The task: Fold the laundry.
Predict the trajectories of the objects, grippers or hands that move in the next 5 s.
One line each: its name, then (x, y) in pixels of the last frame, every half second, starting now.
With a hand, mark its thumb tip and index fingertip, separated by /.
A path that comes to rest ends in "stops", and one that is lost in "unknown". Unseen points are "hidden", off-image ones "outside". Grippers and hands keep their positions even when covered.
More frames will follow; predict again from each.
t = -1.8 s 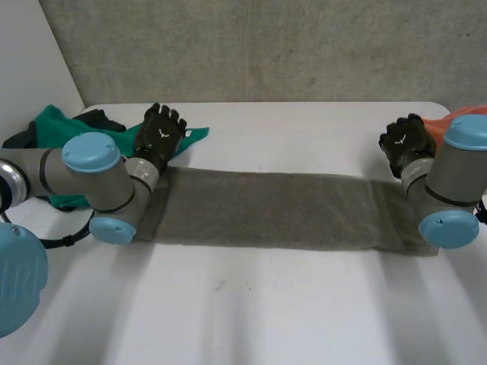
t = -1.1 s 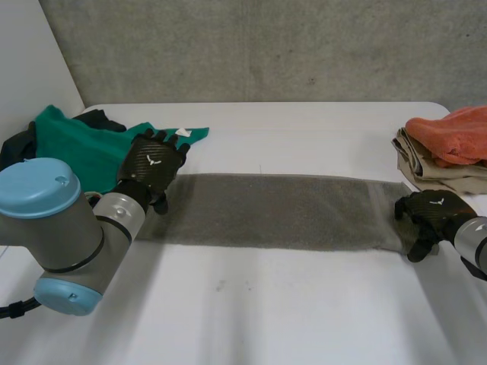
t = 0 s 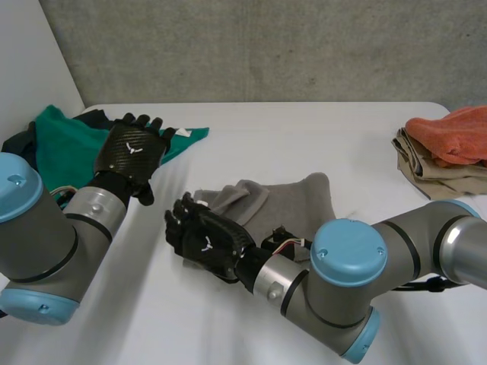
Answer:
gray towel: (261, 223) (261, 223) (261, 221) (257, 221) (252, 226) (250, 230) (249, 228) (249, 225) (248, 222) (346, 109) (431, 99)
left robot hand: (148, 202)/(172, 130) (221, 217)/(255, 152) (193, 205)/(202, 157) (179, 213)/(192, 147) (203, 215)/(219, 138) (219, 244)/(234, 172) (221, 251)/(245, 181) (230, 232)/(269, 155) (239, 212)/(294, 129) (226, 195)/(279, 109) (223, 190)/(274, 104)
right robot hand: (192, 229)/(172, 228) (337, 273)/(309, 221) (335, 259)/(320, 230) (254, 247)/(241, 222) (253, 235)/(238, 183) (275, 246)/(260, 182) (271, 258)/(257, 198) (263, 260)/(249, 197) (256, 262)/(241, 197) (357, 118)/(343, 79) (449, 108)/(444, 78)

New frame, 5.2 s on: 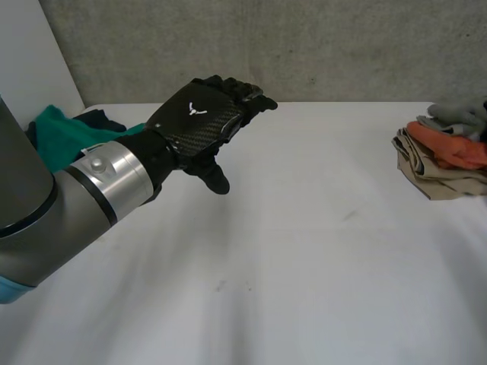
green towel: (103, 156) (103, 156) (103, 156) (103, 156) (149, 178) (206, 207) (264, 235) (277, 241) (278, 242) (260, 233) (246, 219)
left robot hand: (224, 191)/(275, 106) (226, 192)/(278, 108) (244, 200)/(302, 109) (124, 135)/(142, 59) (144, 153)/(165, 83) (199, 191)/(233, 125) (254, 230)/(301, 167) (229, 218)/(263, 171) (184, 193)/(199, 165) (161, 157)/(175, 132) (151, 138)/(163, 112)
right robot hand: (482, 139)/(484, 109) outside outside (336, 182)/(313, 107) (349, 193)/(327, 120) (365, 206)/(344, 136) (381, 220)/(362, 153) (357, 235)/(333, 170) (322, 251)/(293, 189) (283, 248)/(254, 183) (271, 210)/(249, 168)

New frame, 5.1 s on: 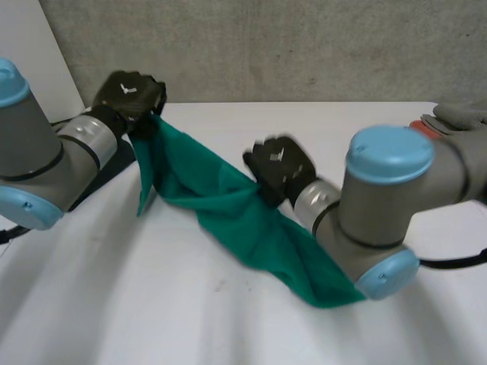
green towel: (243, 216) (186, 159) (204, 185) (229, 186) (252, 177) (274, 176) (289, 204) (288, 205) (284, 192) (277, 132) (270, 72)
left robot hand: (149, 135)/(161, 109) (110, 82)/(120, 51) (144, 53)/(154, 21) (158, 79)/(169, 49) (162, 116)/(174, 89) (164, 151)/(177, 127) (158, 175)/(173, 149) (155, 179)/(170, 152) (140, 160)/(154, 135) (112, 84)/(125, 68) (84, 8)/(95, 0)
right robot hand: (269, 202)/(250, 165) (304, 215)/(281, 185) (329, 197)/(302, 139) (336, 184)/(312, 131) (339, 175)/(320, 137) (348, 176)/(331, 144) (374, 210)/(348, 157) (368, 202)/(340, 165) (360, 184)/(345, 166) (393, 99)/(379, 84) (425, 14)/(413, 2)

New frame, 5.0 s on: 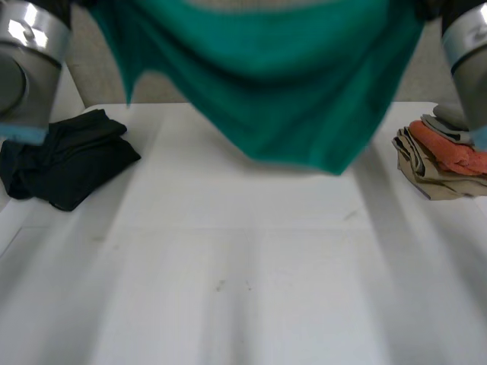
green towel: (270, 72) (258, 105) (246, 137) (236, 163) (236, 163) (236, 163) (234, 160) (222, 153) (199, 147) (217, 157) (263, 180)
left robot hand: (84, 8)/(95, 0) (98, 69)/(111, 46) (113, 131)/(127, 93) (126, 181)/(141, 133) (133, 188)/(145, 149) (139, 194)/(150, 165) (141, 177)/(154, 151) (135, 132)/(156, 99) (121, 102)/(141, 63) (98, 110)/(114, 75) (88, 157)/(106, 129)
right robot hand: (425, 14)/(413, 2) (402, 107)/(383, 76) (378, 200)/(353, 151) (359, 274)/(329, 211) (361, 273)/(330, 210) (362, 273)/(332, 209) (358, 243)/(333, 179) (336, 194)/(322, 137) (315, 180)/(308, 144) (366, 152)/(358, 133) (432, 150)/(416, 125)

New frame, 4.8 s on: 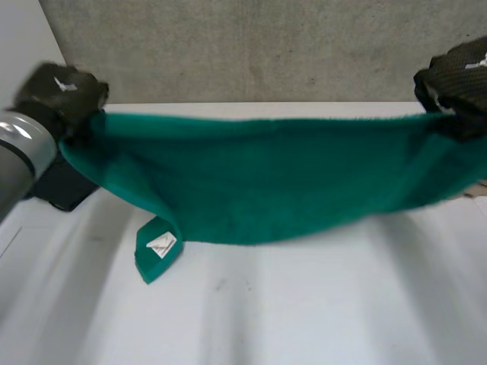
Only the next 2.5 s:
green towel: (263, 176) (264, 186) (265, 196) (267, 204) (269, 206) (272, 209)
left robot hand: (82, 141)/(100, 113) (96, 181)/(116, 152) (110, 221)/(133, 192) (124, 248)/(148, 215) (135, 220)/(160, 176) (146, 193)/(171, 136)
right robot hand: (440, 131)/(425, 106) (421, 178)/(403, 153) (403, 225)/(381, 200) (388, 258)/(364, 230) (385, 234)/(363, 191) (383, 210)/(362, 152)

